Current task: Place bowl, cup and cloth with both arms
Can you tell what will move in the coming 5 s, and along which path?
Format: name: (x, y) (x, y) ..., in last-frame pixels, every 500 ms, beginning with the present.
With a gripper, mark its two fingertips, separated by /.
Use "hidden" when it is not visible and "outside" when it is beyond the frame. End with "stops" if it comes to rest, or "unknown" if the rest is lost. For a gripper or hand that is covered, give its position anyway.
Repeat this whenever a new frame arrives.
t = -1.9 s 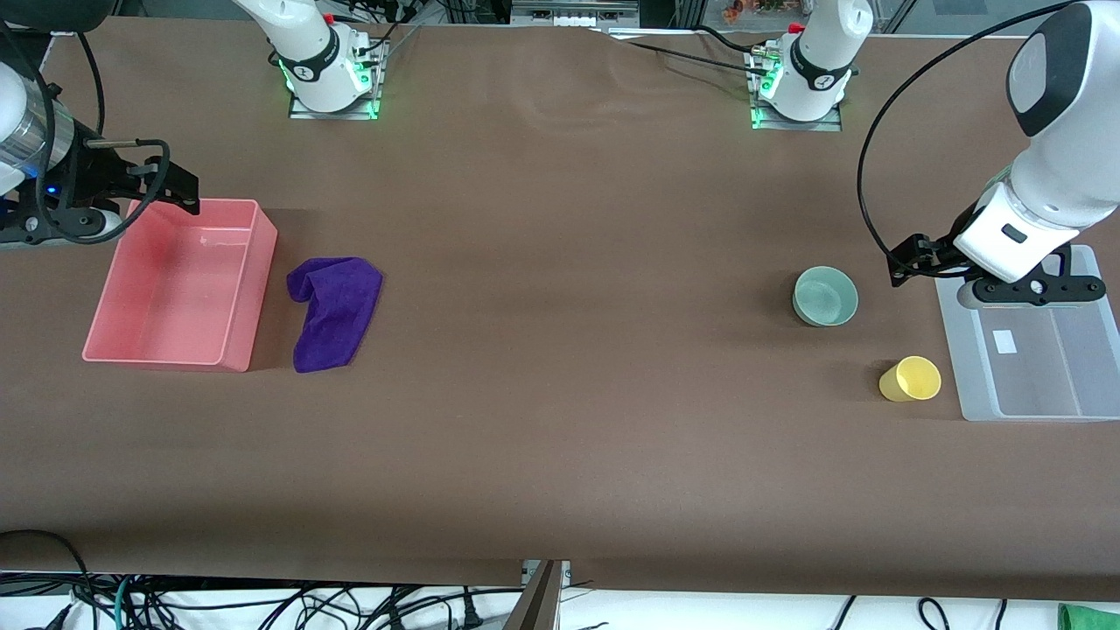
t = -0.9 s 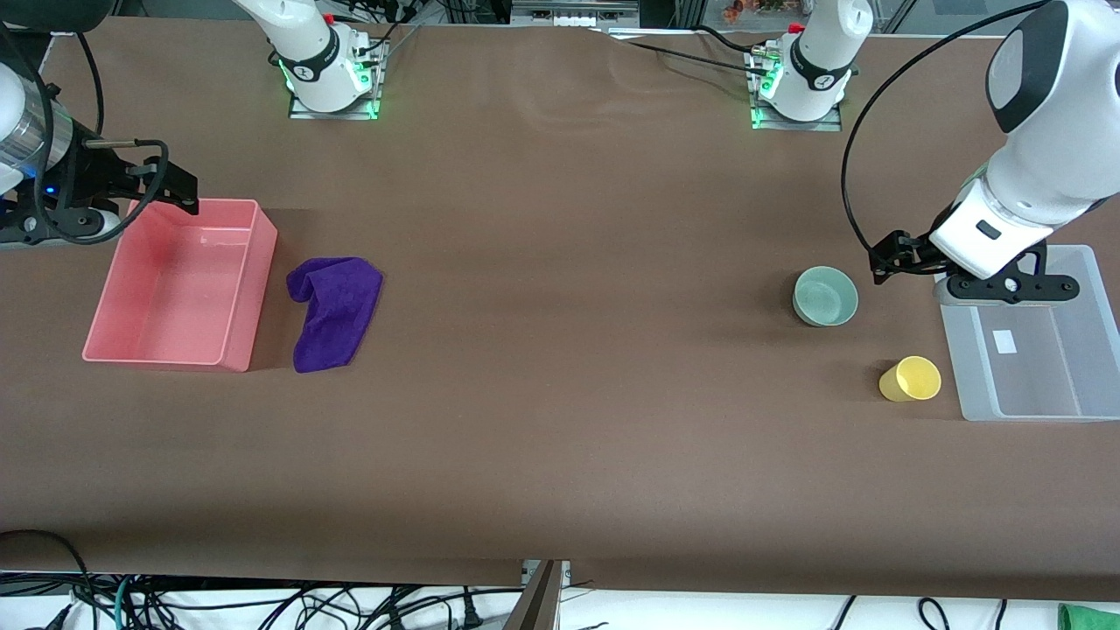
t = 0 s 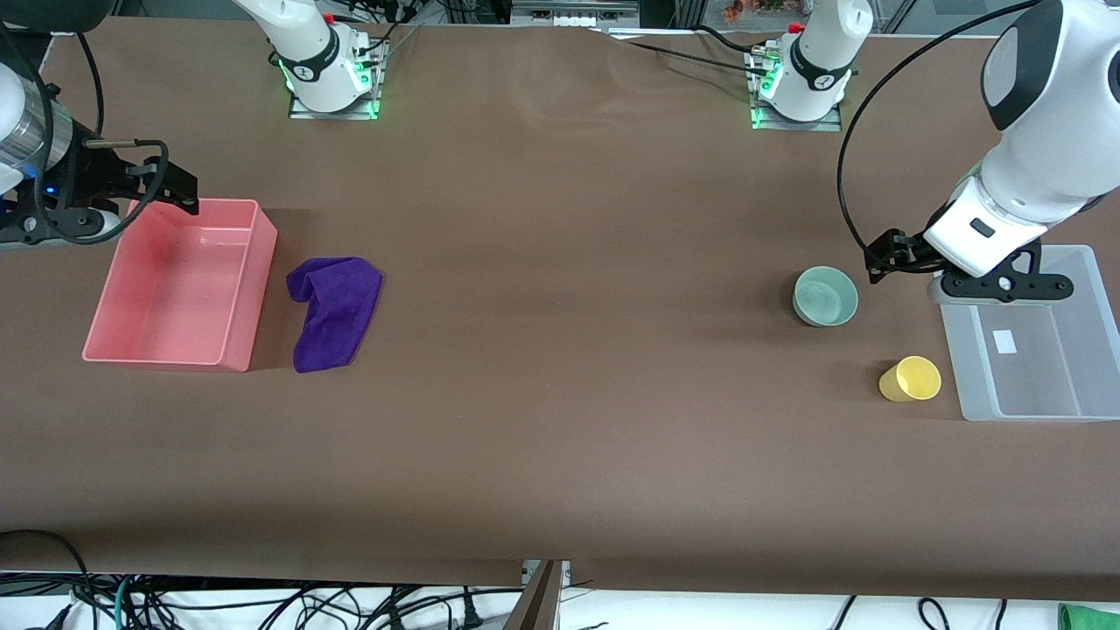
green bowl: (824, 296) (824, 296) (824, 296) (824, 296) (824, 296) (824, 296) (824, 296) (823, 298) (823, 300) (855, 300) (937, 294)
purple cloth: (334, 310) (334, 310) (334, 310) (334, 310) (334, 310) (334, 310) (334, 310) (333, 311) (333, 311) (328, 310) (294, 297)
robot's left gripper: (874, 276)/(941, 278) (874, 276)/(941, 278) (867, 278)/(933, 280) (842, 280)/(900, 281) (868, 293)/(921, 296) (850, 301)/(896, 302) (840, 307)/(882, 308) (835, 304)/(852, 304) (843, 305)/(845, 305) (874, 300)/(876, 300) (973, 305)/(975, 305)
robot's right gripper: (119, 213)/(192, 208) (119, 214)/(192, 208) (119, 214)/(191, 209) (124, 229)/(195, 224) (158, 264)/(222, 260) (228, 291)/(280, 286) (267, 282)/(314, 280) (291, 291)/(336, 290) (316, 298)/(352, 298) (330, 298)/(336, 298) (299, 287)/(305, 287)

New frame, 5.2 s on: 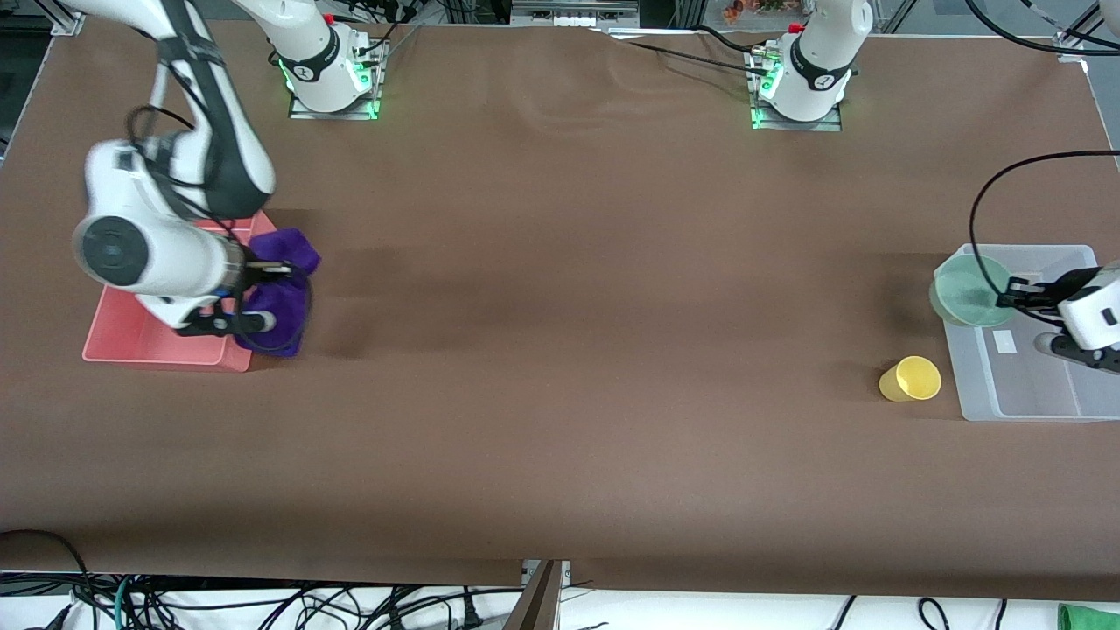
green bowl: (973, 290) (992, 306) (1007, 310) (1035, 307) (1026, 320) (1013, 340) (1011, 340) (1011, 340) (1011, 340) hidden hidden
purple cloth: (277, 290) (172, 267) (168, 271) (195, 281) (206, 289) stops
robot's left gripper: (1001, 300)/(1003, 301) (1019, 318)/(1020, 318) (1032, 320)/(1034, 321) (1062, 321)/(1064, 322) (1050, 332)/(1051, 332) (1042, 331)/(1060, 339) (1055, 346)/(1107, 371) (991, 360)/(1040, 389) (956, 365)/(1002, 397) (947, 377)/(993, 408) (916, 392)/(952, 419)
robot's right gripper: (266, 274)/(273, 274) (161, 252)/(168, 251) (160, 257)/(166, 256) (184, 266)/(194, 265) (146, 273)/(192, 266) (117, 261)/(179, 241) (70, 247)/(146, 223) (76, 238)/(151, 225) stops

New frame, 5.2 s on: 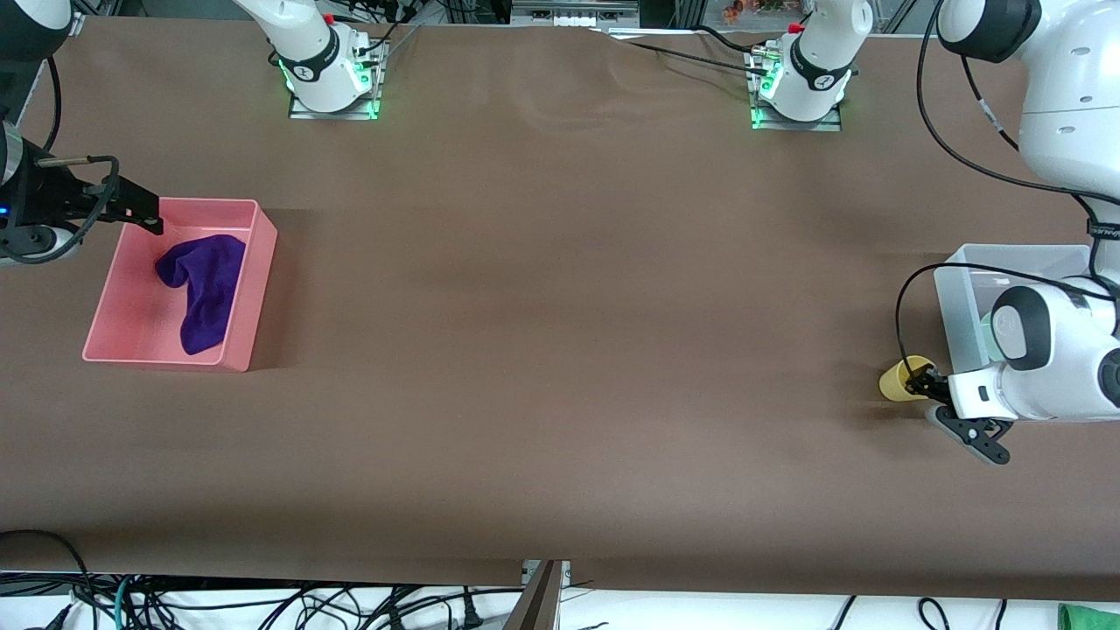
yellow cup: (910, 380) (924, 382) (937, 385) (993, 368) (1059, 347) (1074, 343) (1061, 346) (1048, 345) (1035, 342) (1023, 340) (1020, 340)
robot's left gripper: (906, 390)/(936, 412) (914, 401)/(915, 403) (935, 404)/(936, 406) (1049, 363)/(1051, 365) (1078, 360)/(1080, 361) (1088, 355)/(1090, 357) (1080, 360)/(1082, 362) (1041, 348)/(1056, 358) (1042, 330)/(1091, 367) (991, 286)/(1049, 319) (909, 223)/(980, 234)

